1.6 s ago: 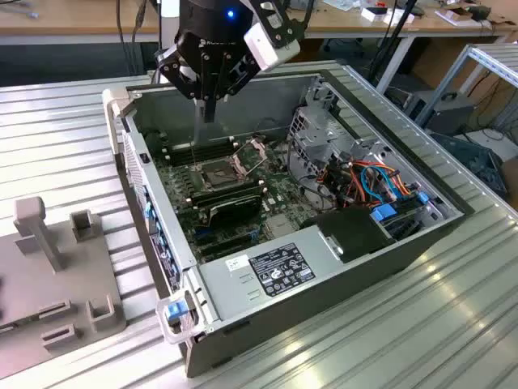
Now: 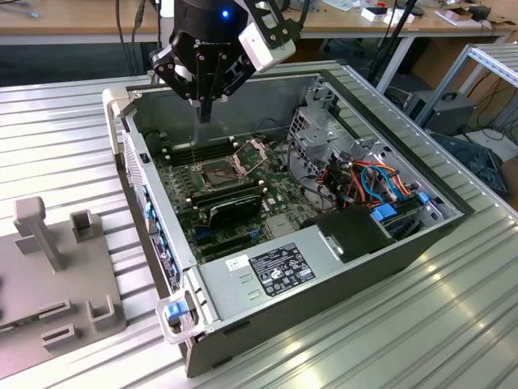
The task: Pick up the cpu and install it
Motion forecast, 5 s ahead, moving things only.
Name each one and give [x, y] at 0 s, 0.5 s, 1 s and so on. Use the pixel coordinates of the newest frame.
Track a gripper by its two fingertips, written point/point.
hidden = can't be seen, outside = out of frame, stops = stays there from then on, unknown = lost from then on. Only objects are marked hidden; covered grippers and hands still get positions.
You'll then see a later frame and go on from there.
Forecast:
gripper: [203, 119]/[202, 119] [201, 119]/[201, 119] [199, 120]/[199, 120] [198, 120]/[198, 120] [198, 120]/[198, 120] [197, 120]/[196, 120] [192, 121]/[192, 121] [187, 122]/[186, 122] [182, 122]/[181, 123] [178, 123]/[178, 123] [177, 123]/[177, 123]

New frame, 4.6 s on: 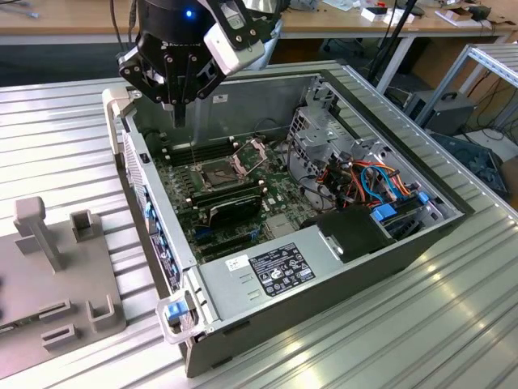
gripper: [178, 123]/[177, 123] [177, 123]/[177, 123] [177, 123]/[176, 123] [173, 124]/[172, 124] [169, 124]/[169, 125] [163, 126]/[162, 126] [157, 127]/[156, 127] [151, 127]/[151, 128] [146, 128]/[146, 128] [140, 129]/[139, 129] [131, 131]/[130, 131]

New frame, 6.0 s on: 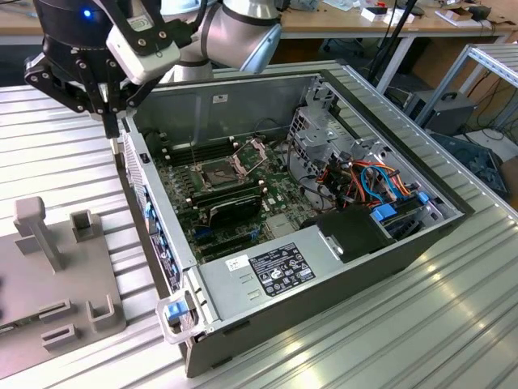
gripper: [112, 134]/[111, 134] [100, 136]/[100, 136] [92, 137]/[91, 137] [83, 139]/[82, 139] [78, 139]/[77, 140] [70, 141]/[69, 141] [58, 143]/[58, 143] [49, 144]/[48, 144] [38, 146]/[38, 146] [28, 148]/[27, 148] [17, 149]/[17, 150]

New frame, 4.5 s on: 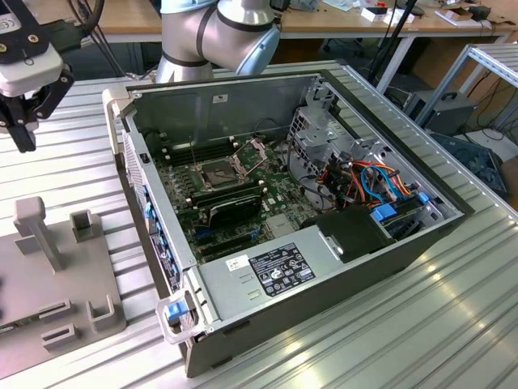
gripper: [28, 148]/[27, 148] [17, 149]/[17, 150] [10, 151]/[10, 151] [10, 151]/[9, 151] [9, 151]/[8, 151] [5, 152]/[4, 152] [3, 154]/[2, 155] stops

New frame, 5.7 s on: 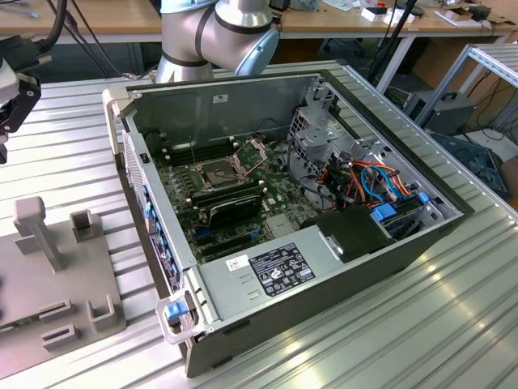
gripper: [1, 160]/[0, 160] outside outside outside outside outside outside outside outside outside outside

